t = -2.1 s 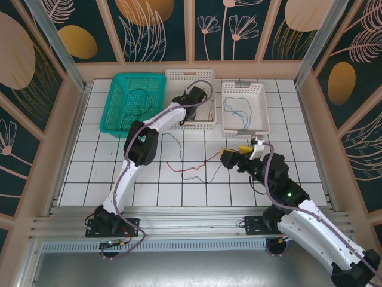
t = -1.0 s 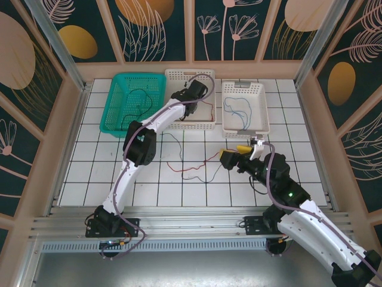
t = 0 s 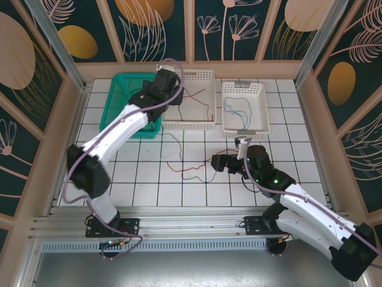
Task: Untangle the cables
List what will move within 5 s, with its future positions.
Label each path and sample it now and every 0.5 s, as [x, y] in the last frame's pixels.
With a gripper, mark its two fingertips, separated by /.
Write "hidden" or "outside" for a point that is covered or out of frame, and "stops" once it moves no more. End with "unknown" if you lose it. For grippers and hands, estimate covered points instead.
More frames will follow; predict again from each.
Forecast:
black cable: [206, 165] [206, 165] [206, 165] [206, 165] [204, 161] [193, 149] [192, 151] [190, 154] [189, 159] [181, 152] [162, 121]
red cable: [205, 161] [205, 161] [205, 161] [205, 161] [205, 160] [202, 151] stops
robot's left gripper: [152, 86]/[175, 90] [126, 111]/[151, 111] [121, 113]/[146, 112] [121, 113]/[146, 112] [121, 113]/[146, 112] [149, 115]/[169, 120] [170, 128]/[183, 136] [175, 134]/[183, 140] [179, 136]/[179, 136] [173, 130]/[173, 130] [153, 90]/[153, 90]
robot's right gripper: [213, 157]/[229, 156] [199, 174]/[216, 171] [192, 180]/[207, 173] [193, 178]/[200, 174] [190, 173]/[190, 172] [187, 149]/[188, 148] [184, 141]/[184, 140] [184, 140]/[184, 140] [183, 140]/[183, 139] [183, 141]/[189, 136] [205, 135]/[216, 128]

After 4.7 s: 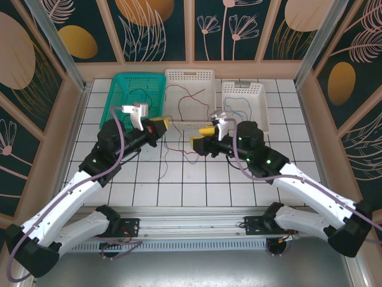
black cable: [175, 146] [153, 105] [140, 108] [131, 110] [134, 110] [138, 109] [139, 110] stops
red cable: [202, 151] [202, 150] [202, 150] [202, 150] [202, 150] [202, 150] [202, 150] [202, 150] [202, 150] [202, 153] [198, 164]
robot's left gripper: [167, 120]/[167, 120] [140, 75]/[140, 75] [114, 56]/[114, 56] [116, 68]/[116, 68] [126, 90]/[129, 89] [120, 96]/[131, 93] [115, 93]/[133, 86] [108, 110]/[128, 100] [104, 111]/[124, 100] [99, 110]/[119, 99] [98, 111]/[117, 99]
robot's right gripper: [191, 139]/[200, 131] [206, 136]/[218, 129] [205, 141]/[218, 133] [202, 151]/[213, 143] [203, 159]/[215, 153] [203, 162]/[216, 156] [202, 160]/[216, 157] [185, 161]/[199, 154] [186, 159]/[197, 149] [188, 155]/[195, 149] [187, 156]/[187, 155]

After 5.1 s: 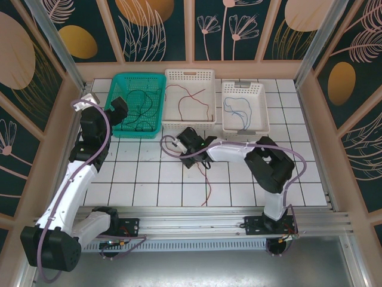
red cable: [196, 168] [182, 129] [188, 85] [190, 85] [191, 96] [192, 100] stops
robot's left gripper: [98, 111]/[117, 100] [97, 111]/[117, 100] [98, 112]/[117, 100] [98, 112]/[118, 100] [99, 112]/[119, 100] [100, 112]/[119, 101] [100, 112]/[119, 101] [100, 112]/[119, 101] [101, 112]/[121, 102] [102, 122]/[122, 112] [104, 132]/[124, 124]
robot's right gripper: [186, 156]/[186, 156] [178, 117]/[178, 117] [189, 74]/[189, 74] [193, 73]/[193, 73] [198, 101]/[198, 101] [193, 103]/[193, 103] [193, 103]/[195, 103] [191, 101]/[199, 100] [194, 81]/[214, 78] [245, 114]/[270, 112] [266, 132]/[287, 138]

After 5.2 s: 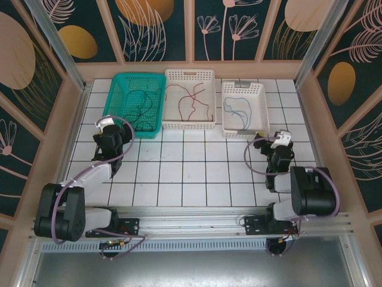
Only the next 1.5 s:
robot's right gripper: [262, 133]/[282, 137] [257, 128]/[277, 131] stops

